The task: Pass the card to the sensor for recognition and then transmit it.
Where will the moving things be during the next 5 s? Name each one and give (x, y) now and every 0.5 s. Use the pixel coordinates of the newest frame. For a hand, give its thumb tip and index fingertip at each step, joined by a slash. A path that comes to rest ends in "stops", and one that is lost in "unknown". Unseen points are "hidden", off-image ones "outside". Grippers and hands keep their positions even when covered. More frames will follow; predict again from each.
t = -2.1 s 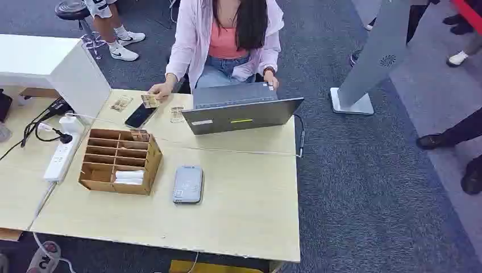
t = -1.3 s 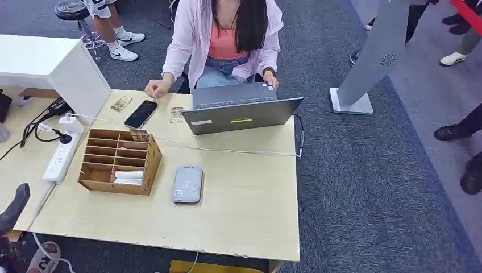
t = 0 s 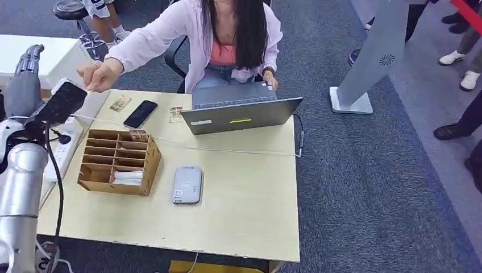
tan printed card: (83, 88) (81, 68) (63, 65) (66, 65) (69, 68) (93, 80) (120, 98) (147, 116) (166, 138) (175, 146) (176, 150)
robot hand: (50, 102)/(41, 47) (66, 78)/(53, 29) (66, 74)/(64, 51) (62, 69)/(62, 58) (66, 71)/(66, 60) (90, 81)/(92, 74) (117, 99)/(120, 92) (145, 118)/(149, 110) (163, 140)/(168, 133) (170, 148)/(175, 141) (172, 152)/(177, 145)
human hand on the left: (89, 87)/(84, 84) (87, 64)/(79, 59) (77, 64)/(72, 63) (96, 70)/(90, 68) (166, 96)/(163, 97) (170, 111)/(165, 112) stops

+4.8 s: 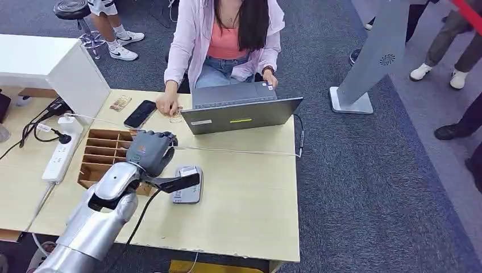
tan printed card: (176, 148) (176, 154) (175, 164) (173, 170) (175, 174) (180, 179) (185, 179) (185, 178) (160, 137) (146, 119) (128, 99)
robot hand: (172, 149)/(176, 143) (173, 155)/(178, 149) (173, 165)/(177, 158) (171, 171)/(177, 164) (173, 176)/(179, 168) (178, 182)/(183, 172) (182, 181)/(188, 172) (183, 180)/(188, 171) (160, 140)/(164, 132) (145, 122)/(149, 115) (123, 103)/(124, 96)
human hand on the left: (171, 114)/(166, 114) (171, 114)/(166, 114) (171, 114)/(166, 114) (171, 114)/(166, 114) (171, 114)/(166, 114) (171, 114)/(166, 114) (171, 114)/(166, 114) (171, 115)/(166, 114) (166, 110)/(159, 110) (147, 108)/(132, 106) (132, 96)/(128, 102)

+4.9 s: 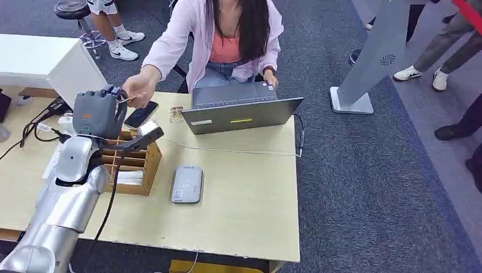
tan printed card: (129, 99) (125, 98) (142, 86) (158, 81) (168, 103) (174, 117) (173, 118) (173, 118) (174, 118) (175, 118) hidden
robot hand: (123, 103)/(125, 96) (120, 103)/(122, 95) (116, 105)/(108, 74) (113, 110)/(97, 60) (118, 119)/(101, 70) (124, 134)/(109, 86) (131, 150)/(118, 103) (135, 166)/(124, 120) (138, 188)/(133, 143) (137, 194)/(133, 147) (135, 193)/(131, 147)
human hand on the left: (133, 97)/(128, 102) (128, 94)/(127, 101) (143, 85)/(139, 89) (158, 81)/(152, 83) (166, 101)/(160, 100) (171, 112)/(165, 111) (170, 112)/(165, 111) (170, 112)/(165, 113) (174, 112)/(169, 115) (182, 110)/(177, 114) (133, 138)/(125, 145)

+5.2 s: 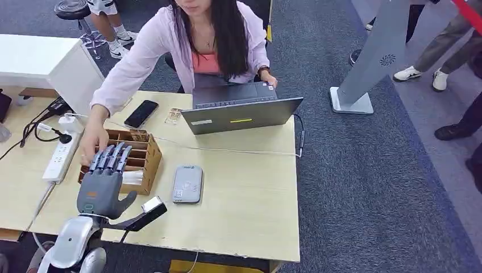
robot hand: (134, 192)/(130, 146) (135, 192)/(129, 146) (135, 195)/(129, 150) (131, 197)/(123, 152) (123, 198)/(113, 154) (119, 197)/(107, 153) (117, 197)/(105, 153) (116, 196)/(103, 153) (115, 197)/(102, 154) (116, 198)/(102, 156) (117, 200)/(103, 158)
human hand on the left: (101, 156)/(90, 164) (117, 173)/(108, 177) (127, 151)/(115, 158) (171, 114)/(165, 117) (180, 107)/(175, 109) stops

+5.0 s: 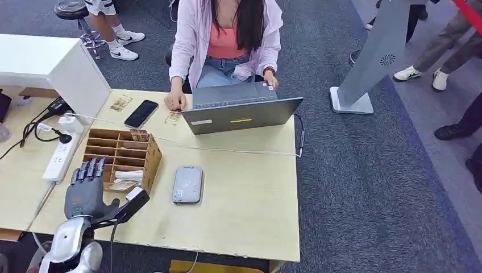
tan printed card: (121, 186) (121, 186) (122, 185) (123, 182) (123, 181) (112, 174) (96, 147) (92, 138) (83, 120) (74, 99) (85, 87)
robot hand: (117, 200)/(103, 158) (118, 197)/(106, 156) (118, 194)/(108, 158) (115, 186)/(114, 177) (114, 186)/(114, 176) (106, 178)/(108, 166) (90, 149)/(92, 137) (85, 140)/(88, 126) (75, 122)/(77, 108) (65, 104)/(64, 87) (71, 110)/(54, 71)
human hand on the left: (181, 107)/(176, 109) (181, 107)/(176, 109) (181, 107)/(176, 109) (181, 107)/(176, 109) (181, 107)/(176, 109) (181, 107)/(176, 109) (172, 100)/(167, 103) (122, 90)/(113, 91) (91, 89)/(84, 94) (78, 93)/(76, 101) (88, 84)/(83, 91)

